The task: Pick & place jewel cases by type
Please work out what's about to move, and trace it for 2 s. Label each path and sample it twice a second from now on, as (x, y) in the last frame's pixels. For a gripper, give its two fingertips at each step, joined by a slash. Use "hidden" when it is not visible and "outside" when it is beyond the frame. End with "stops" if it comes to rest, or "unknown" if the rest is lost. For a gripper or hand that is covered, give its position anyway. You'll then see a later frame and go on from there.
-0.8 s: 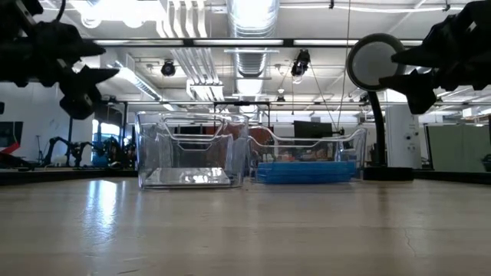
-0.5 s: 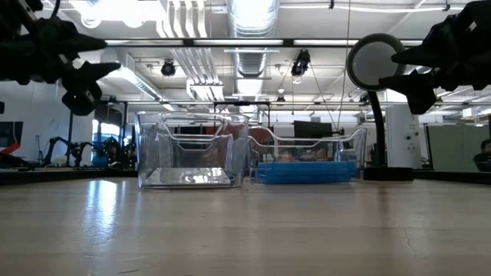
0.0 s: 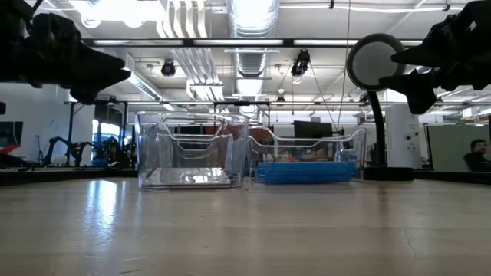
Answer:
robot's left gripper: (126, 75)/(123, 66) (127, 79)/(122, 70) (127, 85)/(123, 77) stops

